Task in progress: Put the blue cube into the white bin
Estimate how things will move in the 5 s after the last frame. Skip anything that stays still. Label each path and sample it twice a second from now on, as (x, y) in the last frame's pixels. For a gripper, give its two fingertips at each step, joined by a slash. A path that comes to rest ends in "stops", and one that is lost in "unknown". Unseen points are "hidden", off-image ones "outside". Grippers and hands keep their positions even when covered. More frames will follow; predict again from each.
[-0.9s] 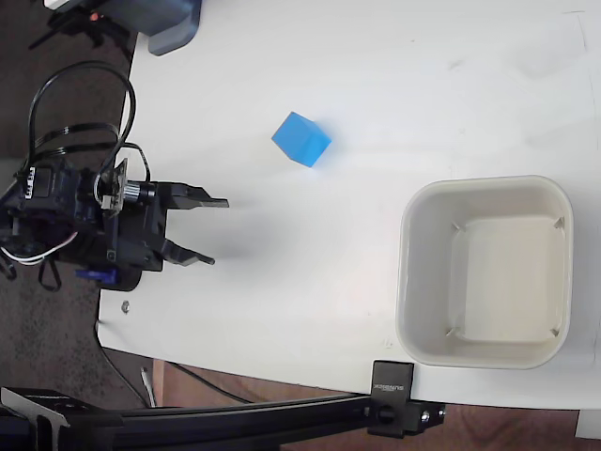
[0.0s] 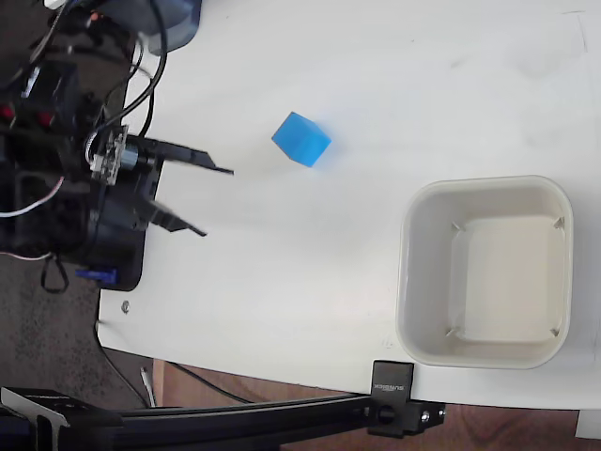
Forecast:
blue cube: (301, 139) (301, 139) (301, 139) (301, 139) (301, 140) (300, 145) (294, 149) (339, 214) (426, 261) (489, 259) (516, 264)
black robot gripper: (233, 172)/(206, 234) (256, 146)/(225, 202) (279, 120)/(244, 170) (297, 107)/(260, 153) (307, 116)/(271, 159) (312, 126)/(280, 162) (312, 133)/(282, 168) (359, 191)/(333, 242) (430, 226)/(413, 296) (417, 215)/(397, 295) (271, 203)/(246, 279)

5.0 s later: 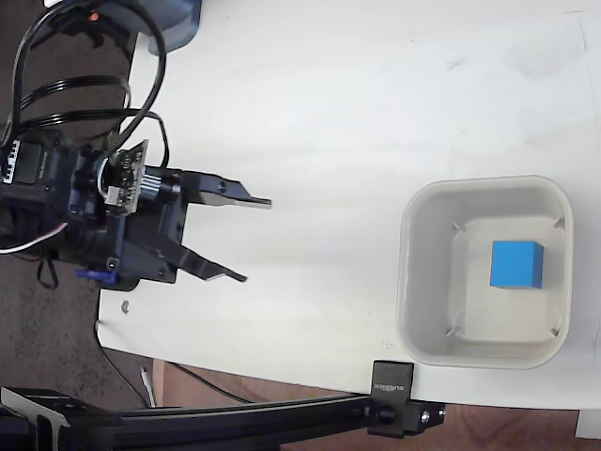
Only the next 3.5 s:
black robot gripper: (271, 203)/(246, 279) (224, 196)/(207, 256) (228, 205)/(211, 262) stops

